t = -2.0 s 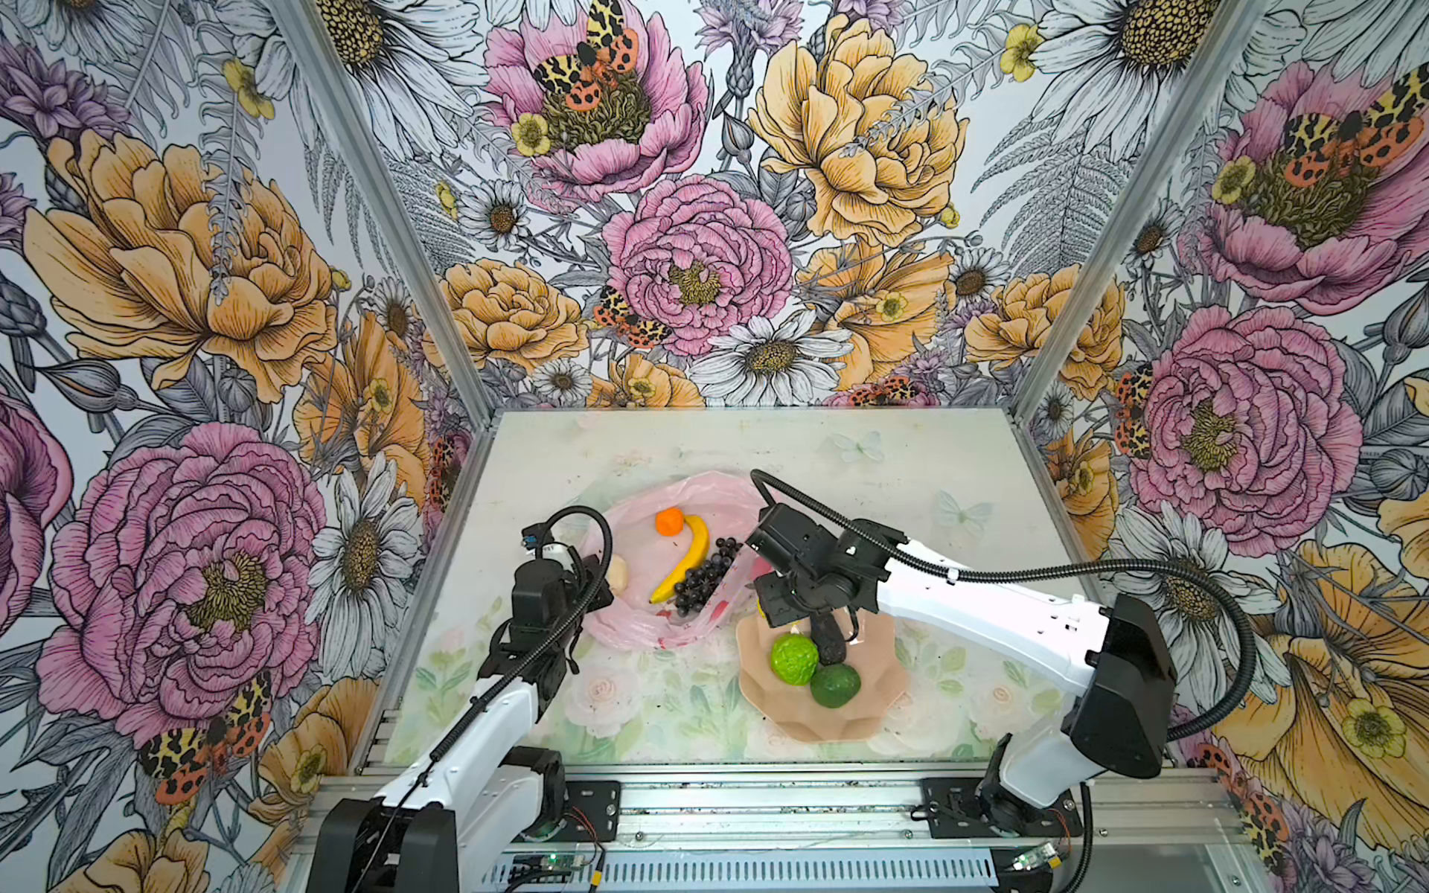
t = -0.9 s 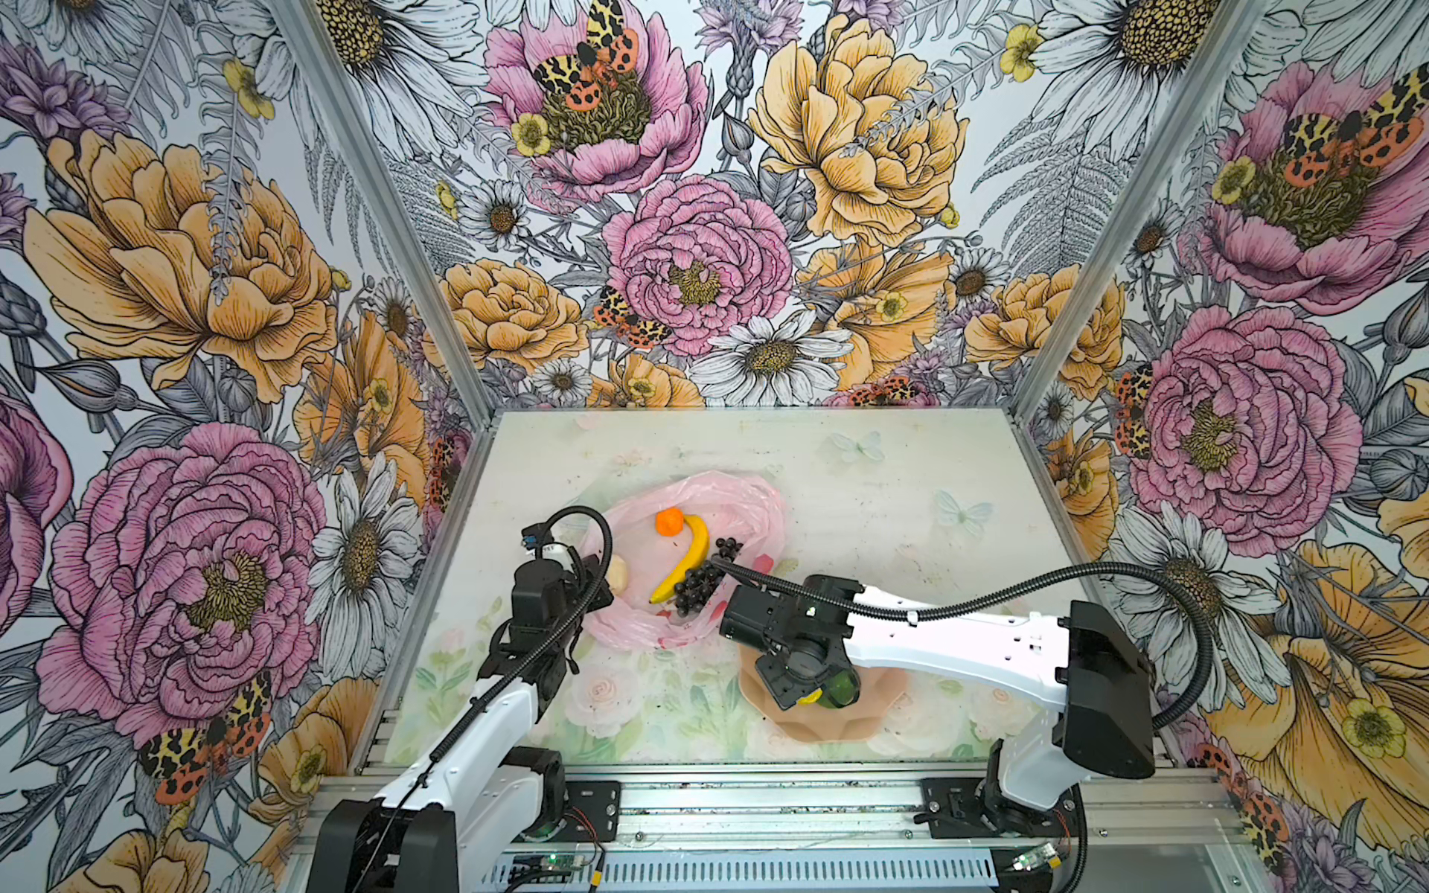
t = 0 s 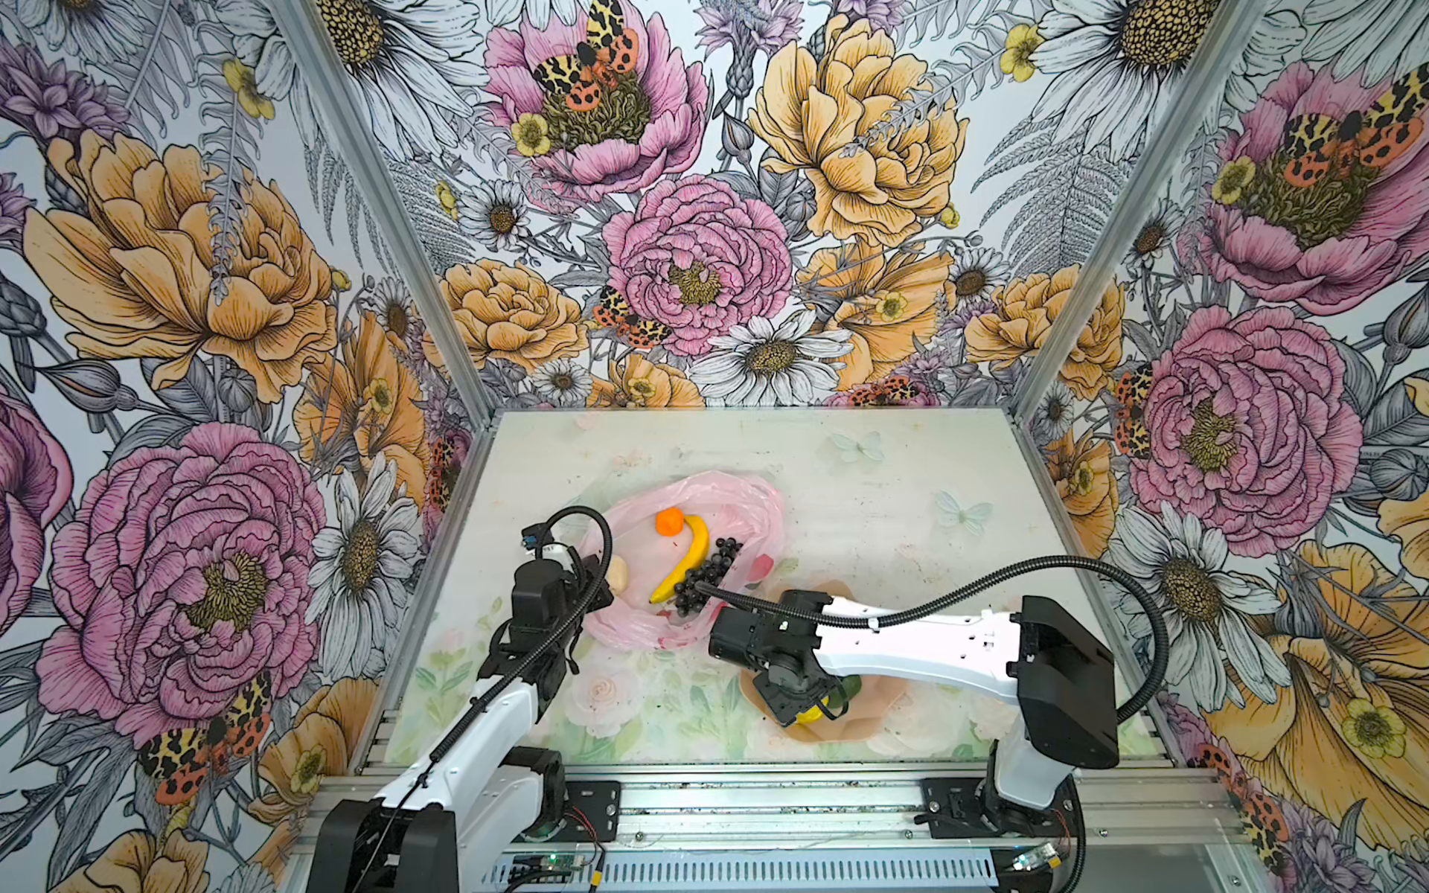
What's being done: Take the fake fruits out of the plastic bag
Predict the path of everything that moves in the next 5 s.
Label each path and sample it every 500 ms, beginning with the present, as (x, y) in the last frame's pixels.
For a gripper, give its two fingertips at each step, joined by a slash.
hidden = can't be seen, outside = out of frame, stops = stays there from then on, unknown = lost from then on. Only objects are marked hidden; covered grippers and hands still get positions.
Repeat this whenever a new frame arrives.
robot's left gripper: (596, 559)/(597, 559) (596, 559)/(597, 559) (596, 559)/(597, 558) (595, 559)/(597, 558) (595, 560)/(597, 559) (595, 560)/(597, 559) (595, 560)/(597, 559) (581, 574)/(599, 563) (572, 585)/(580, 578) (575, 592)/(576, 591) (576, 591)/(578, 590)
robot's right gripper: (786, 705)/(816, 682) (791, 703)/(822, 676) (788, 705)/(825, 672) (785, 707)/(827, 669) (790, 700)/(833, 662) (789, 698)/(833, 658) (734, 635)/(781, 607) (674, 579)/(721, 568) (616, 581)/(656, 575) (600, 582)/(642, 577) (605, 568)/(644, 565)

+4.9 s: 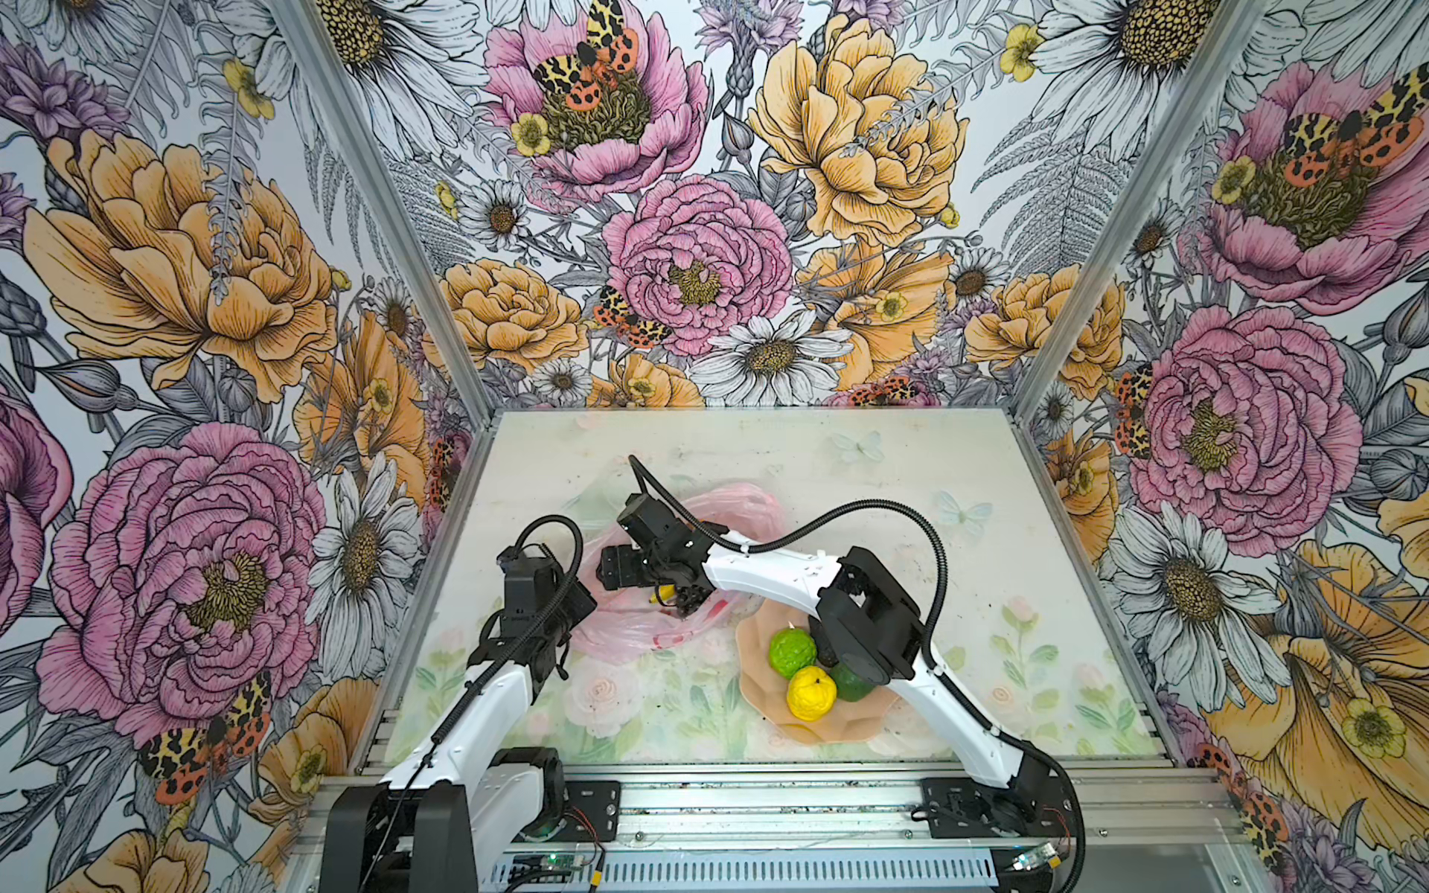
beige pear: hidden hidden hidden hidden hidden hidden (713, 565) (765, 572) (828, 588) (858, 608) hidden
robot's left gripper: (576, 591)/(577, 590) (580, 591)/(582, 590) (582, 591)/(584, 590) (585, 588)/(586, 587) (596, 577)/(597, 576) (607, 569)/(609, 568) stops
robot's right gripper: (600, 570)/(640, 567) (618, 565)/(660, 560) (615, 556)/(654, 553) (621, 562)/(655, 559) (626, 568)/(660, 562) (651, 584)/(682, 574) (700, 579)/(731, 569) (744, 587)/(777, 579) (820, 605)/(853, 596) (846, 613)/(881, 613) (846, 617)/(882, 623)

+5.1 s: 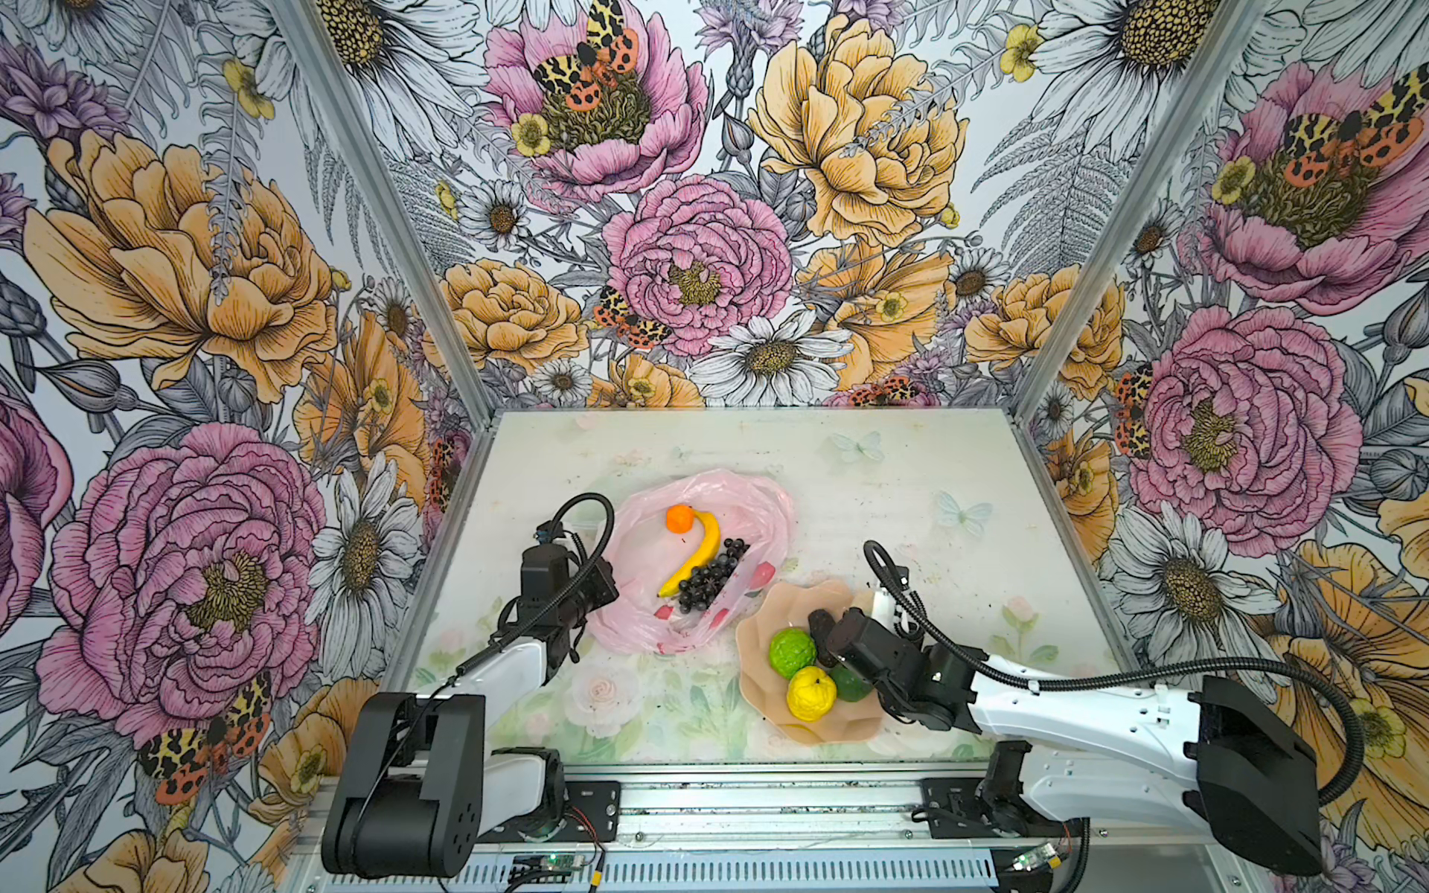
robot's right gripper: (847, 616)/(882, 622) (838, 614)/(877, 621) (831, 611)/(879, 620) (830, 605)/(882, 614) (852, 610)/(883, 615) (854, 623)/(880, 628) (852, 620)/(885, 627) (794, 555)/(834, 556) (684, 538)/(721, 534) (673, 512)/(707, 502) (673, 506)/(705, 492)

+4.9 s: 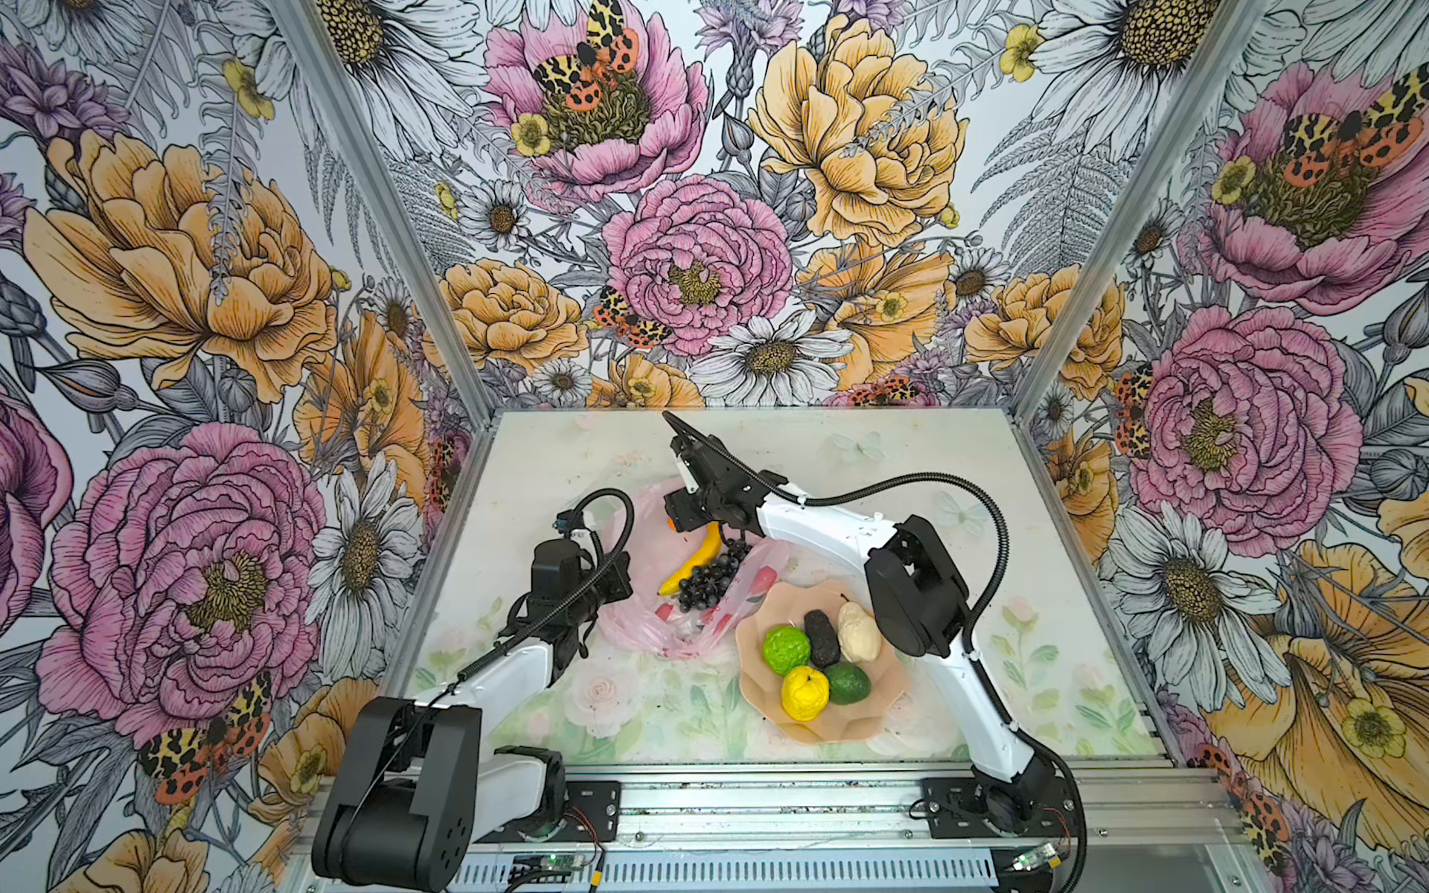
small orange: hidden (679, 518) hidden hidden (683, 529) (697, 554) hidden hidden hidden hidden hidden
robot's right gripper: (670, 506)/(702, 492) (668, 510)/(697, 496) (667, 518)/(690, 506) (669, 519)/(688, 509) (671, 526)/(687, 517) (692, 556)/(708, 544) (780, 595)/(799, 583) (816, 619)/(837, 608) (815, 636)/(836, 626) (811, 648)/(838, 634) (806, 650)/(845, 628)

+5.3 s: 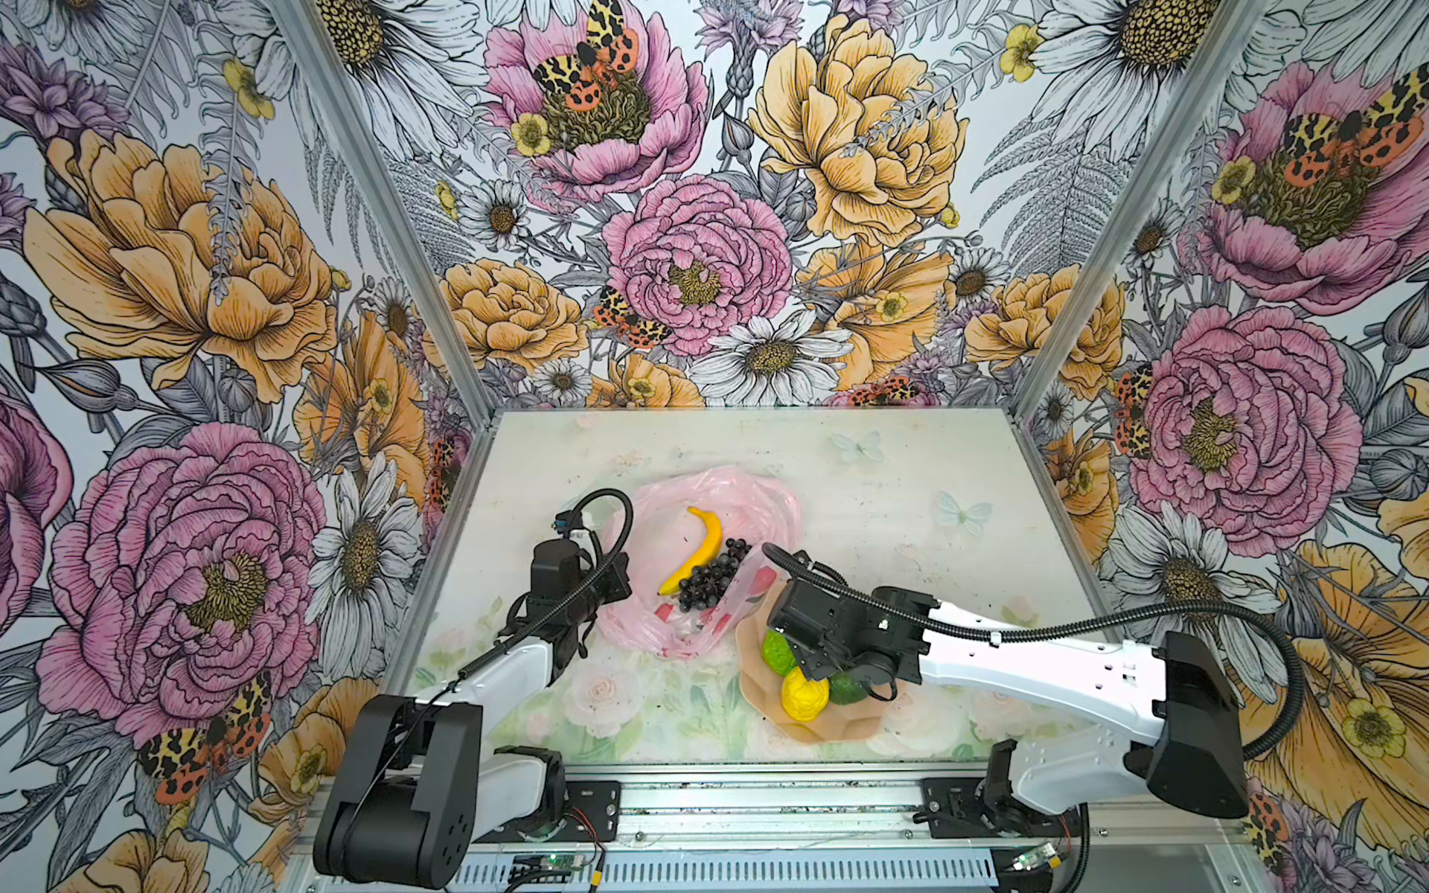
yellow banana: (694, 556) (694, 556) (694, 556) (694, 556) (696, 555) (694, 551) (690, 556) (693, 568) (738, 596) (808, 631) (850, 667)
robot's right gripper: (801, 640)/(843, 617) (740, 546)/(780, 537) (704, 523)/(737, 521) (698, 530)/(726, 530) (705, 528)/(725, 529) (702, 527)/(717, 528) (690, 518)/(704, 518) (698, 540)/(713, 540) (744, 556)/(760, 557) (823, 596)/(840, 600) (889, 638)/(906, 645)

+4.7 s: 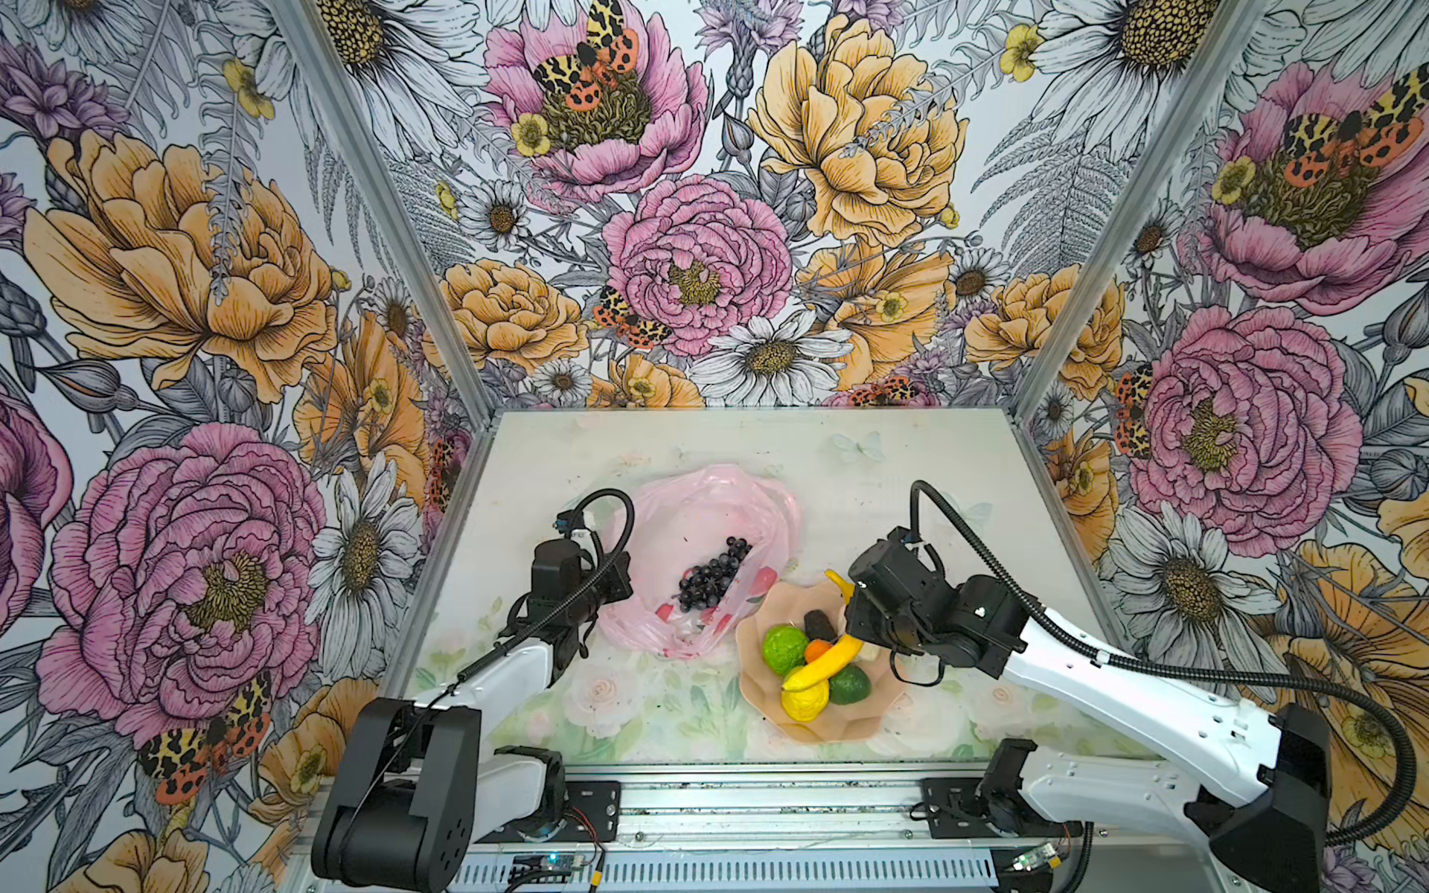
yellow banana: (833, 638) (859, 681) (865, 695) (856, 695) stops
robot's right gripper: (849, 612)/(865, 617) (891, 652)/(908, 659) (892, 670)/(909, 679) (883, 673)/(899, 682) (878, 674)/(898, 685) (873, 673)/(899, 688) (870, 670)/(904, 688) (827, 583)/(866, 596) (693, 571)/(722, 570) (682, 590)/(715, 586) (690, 575)/(730, 581)

